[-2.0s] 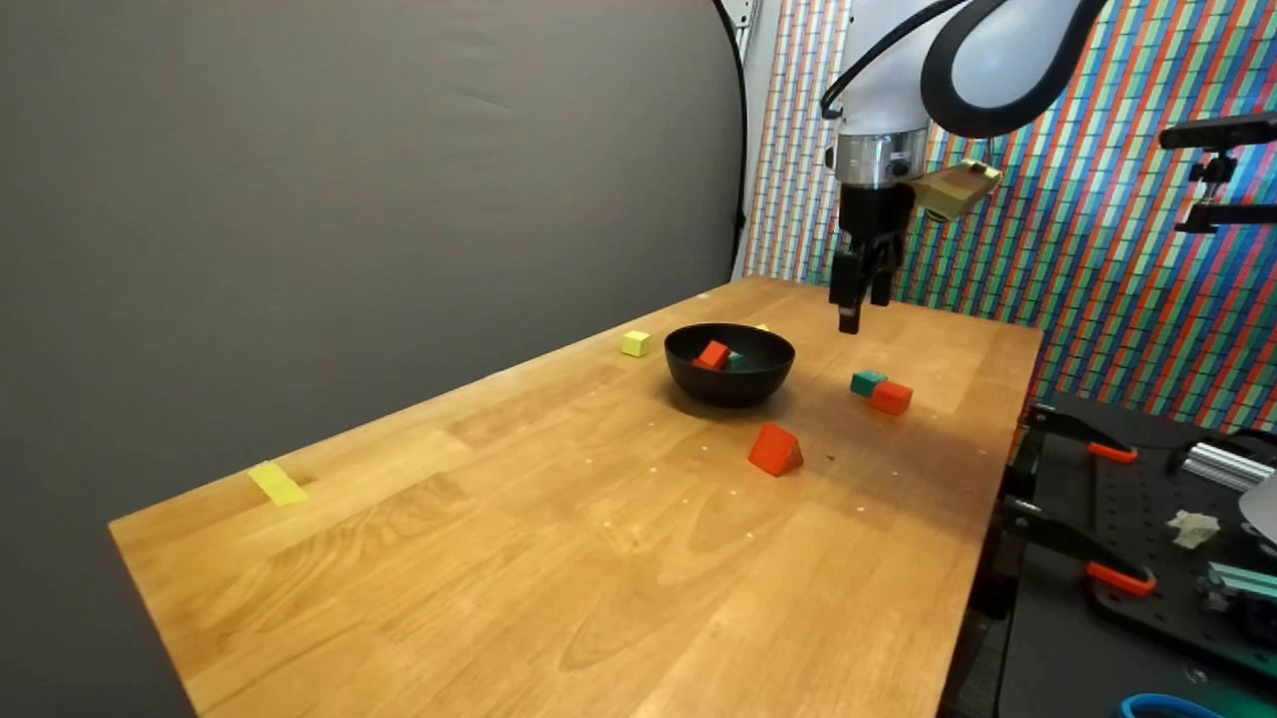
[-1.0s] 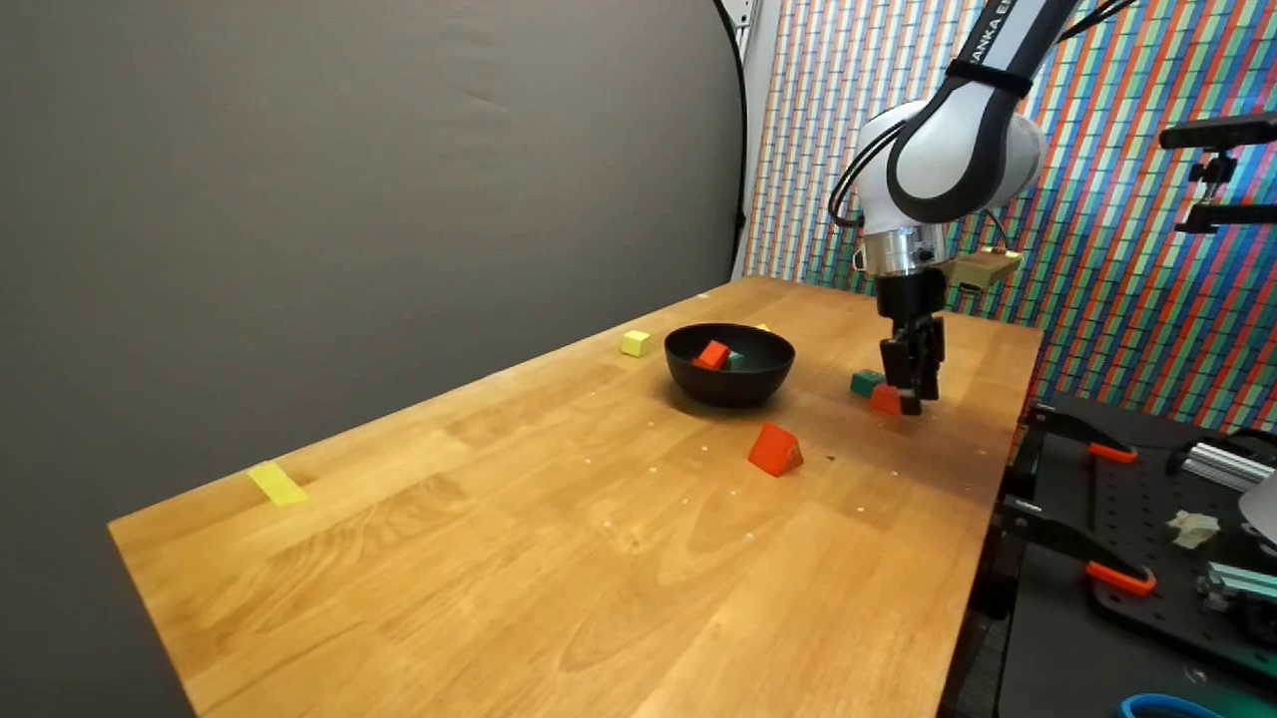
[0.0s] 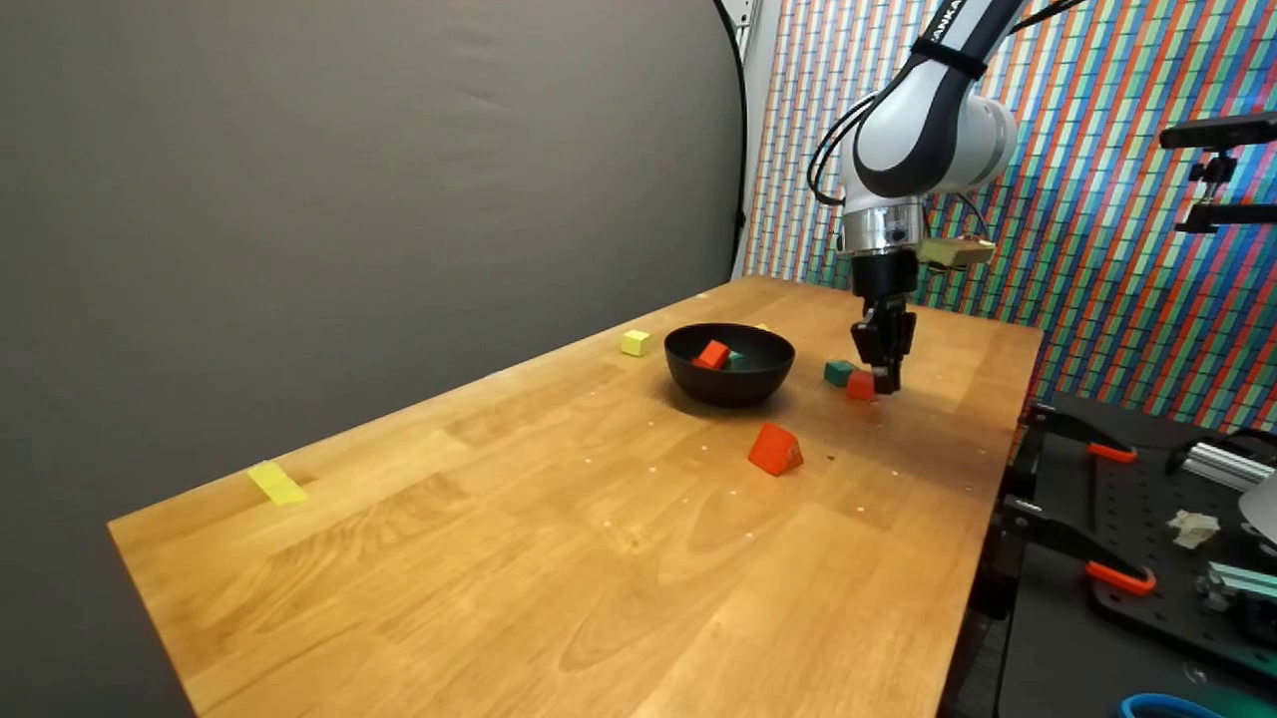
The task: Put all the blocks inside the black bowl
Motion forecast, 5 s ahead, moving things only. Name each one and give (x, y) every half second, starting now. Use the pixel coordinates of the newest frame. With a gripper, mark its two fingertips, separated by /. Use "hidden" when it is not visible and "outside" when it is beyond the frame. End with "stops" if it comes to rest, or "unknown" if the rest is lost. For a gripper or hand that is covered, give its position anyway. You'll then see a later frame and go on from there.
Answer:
red cube: (862, 385) (862, 385) (864, 385) (877, 383) (853, 329) (763, 275) (753, 350) (752, 361) stops
gripper: (891, 391)/(885, 394) (889, 376)/(867, 388) (871, 367)/(848, 384) (875, 384)/(862, 394) (852, 335)/(839, 344) (757, 267)/(743, 275) (738, 308)/(710, 323) (753, 230)/(734, 246) (763, 230)/(748, 247) (716, 242)/(703, 264) (667, 278)/(649, 299)

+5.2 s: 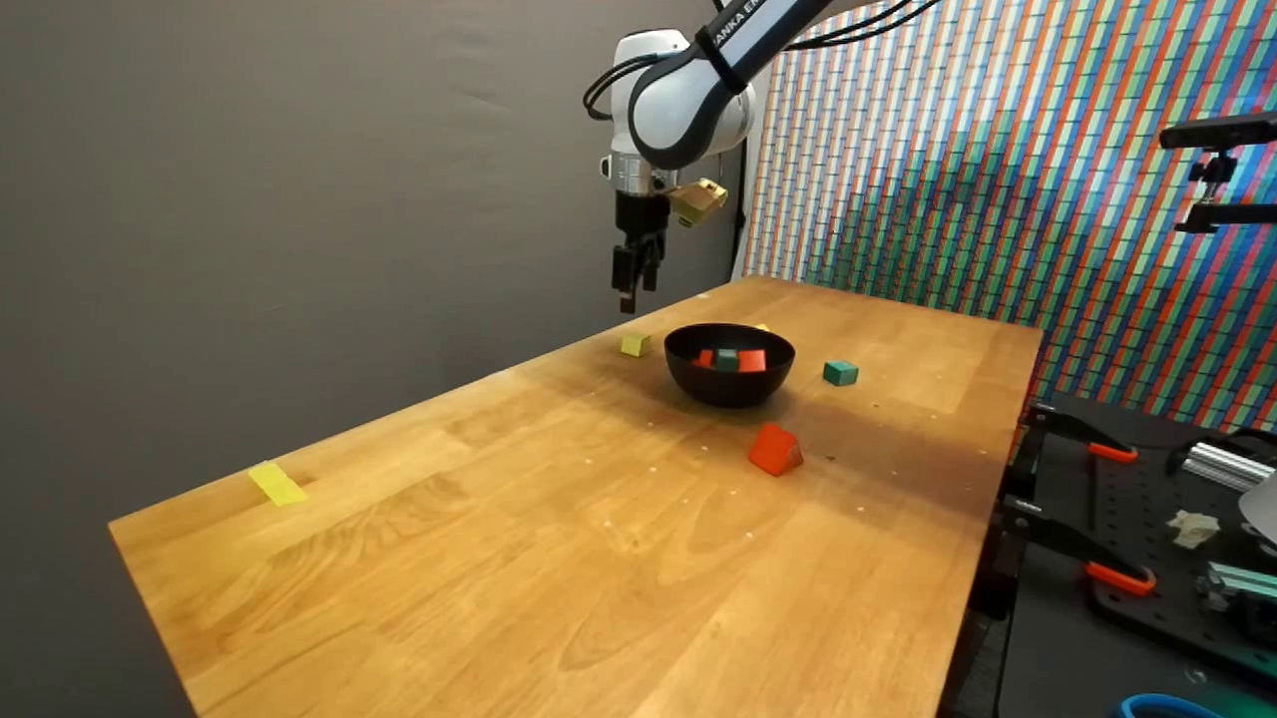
yellow-green cube: (635, 343) (635, 343) (635, 343) (636, 332) (636, 291) (689, 256) (756, 303) (758, 354) (758, 371) stops
gripper: (650, 291)/(631, 312) (641, 306)/(619, 328) (649, 320)/(624, 341) (649, 344)/(636, 354) (645, 297)/(634, 303) (699, 265)/(689, 268) (765, 314)/(757, 318) (765, 359)/(739, 367) (783, 285)/(750, 295) (784, 274)/(754, 287) (740, 301)/(701, 307)

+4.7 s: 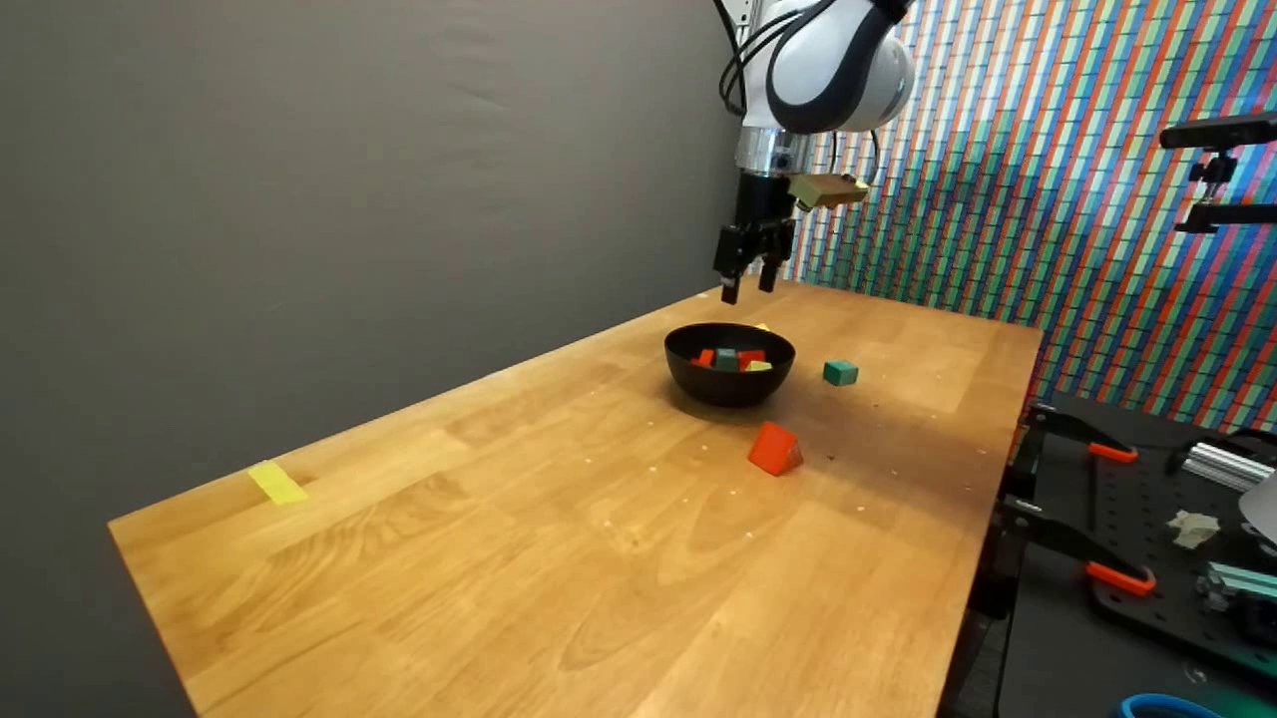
small red block: hidden hidden hidden hidden hidden hidden (716, 316) (721, 337) (726, 359) stops
gripper: (765, 292)/(732, 304) (731, 301)/(689, 303) (730, 320)/(686, 322) (734, 336)/(690, 338) (739, 341)/(694, 344) (727, 347)/(703, 349) (721, 284)/(700, 283) (737, 282)/(715, 279) (762, 327)/(730, 328) (776, 311)/(726, 313) (776, 392)/(719, 407)

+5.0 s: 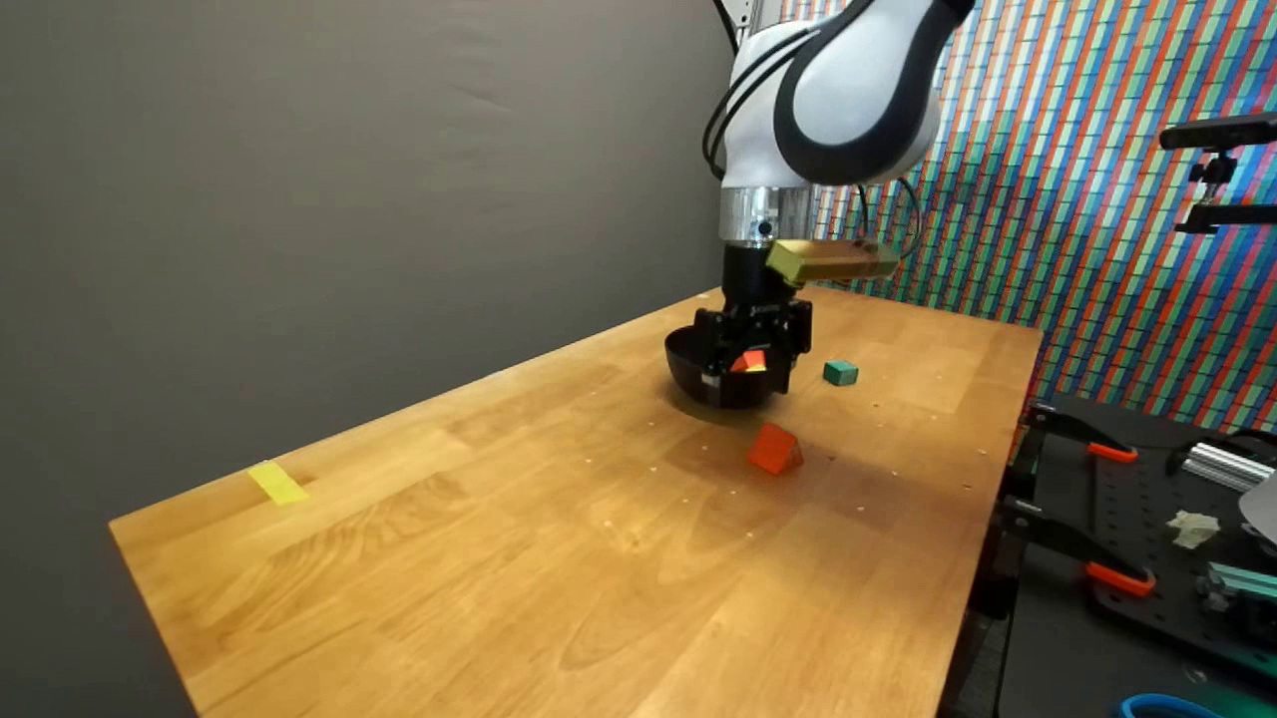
red triangular block: (774, 449) (774, 449) (775, 449) (777, 448) (777, 441) (749, 442) (728, 445) stops
gripper: (776, 392)/(719, 407) (797, 431)/(738, 453) (824, 455)/(755, 474) (824, 452)/(759, 475) (797, 454)/(758, 470) (760, 439)/(744, 443) (746, 398)/(742, 398) (778, 398)/(758, 404) (790, 351)/(769, 379) (777, 326)/(785, 355) (773, 339)/(793, 369)

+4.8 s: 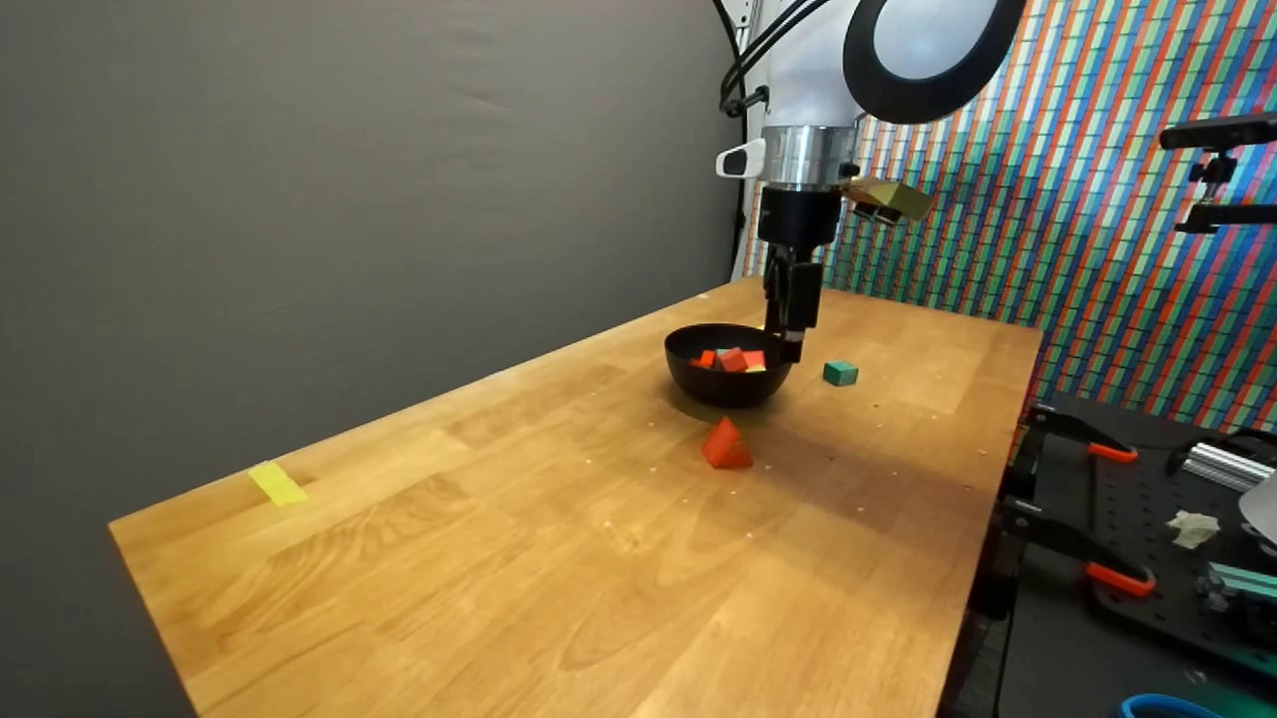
red triangular block: (726, 445) (726, 445) (726, 445) (726, 445) (726, 445) (726, 445) (726, 445) (726, 445) (726, 445) (725, 443) (712, 399)
gripper: (773, 333)/(788, 361) (747, 347)/(764, 385) (739, 376)/(753, 417) (710, 376)/(719, 415) (683, 351)/(695, 393) (671, 366)/(690, 414) (701, 391)/(713, 436) (717, 408)/(721, 448) (732, 422)/(737, 460) (739, 437)/(741, 458) (733, 422)/(734, 442)

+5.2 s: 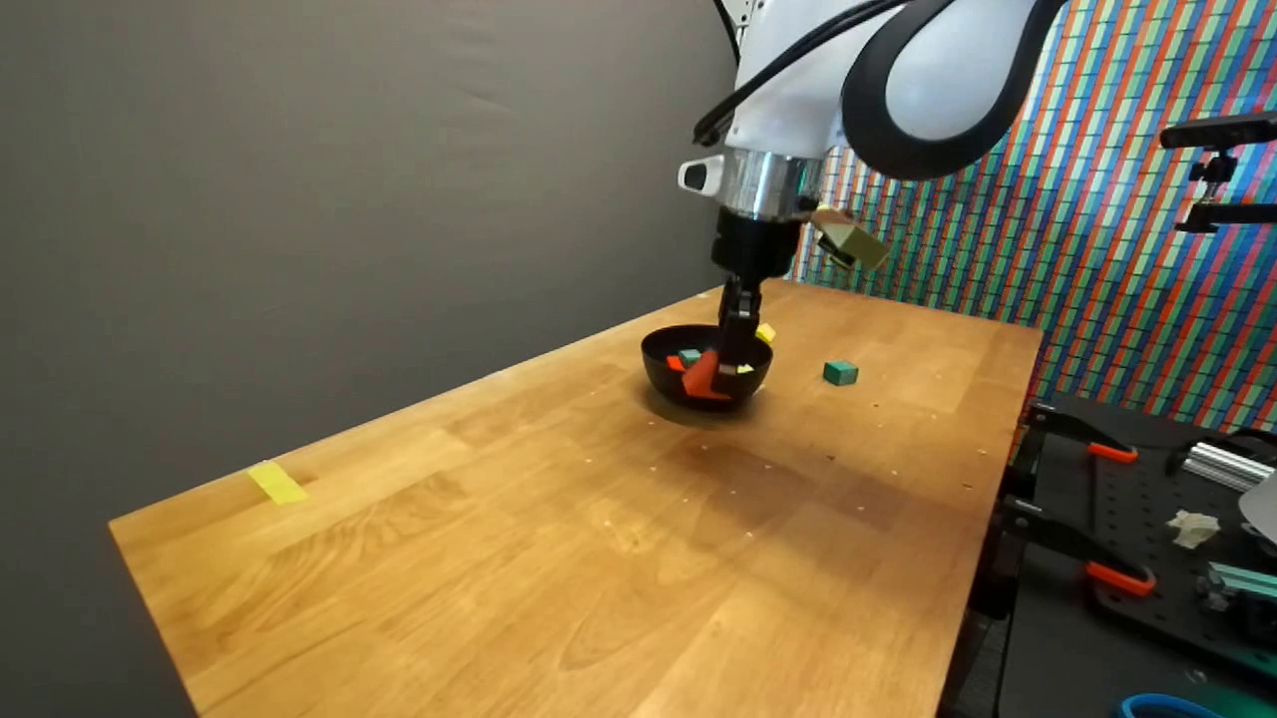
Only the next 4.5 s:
red triangular block: (706, 377) (708, 365) (709, 352) (710, 341) stops
gripper: (721, 373)/(721, 392) (722, 253)/(713, 266) (721, 286)/(701, 305) (748, 249)/(712, 271) (803, 267)/(765, 291) (808, 291)/(776, 317) (804, 284)/(776, 314) (793, 294)/(771, 325) (785, 315)/(765, 342) (780, 321)/(765, 337)

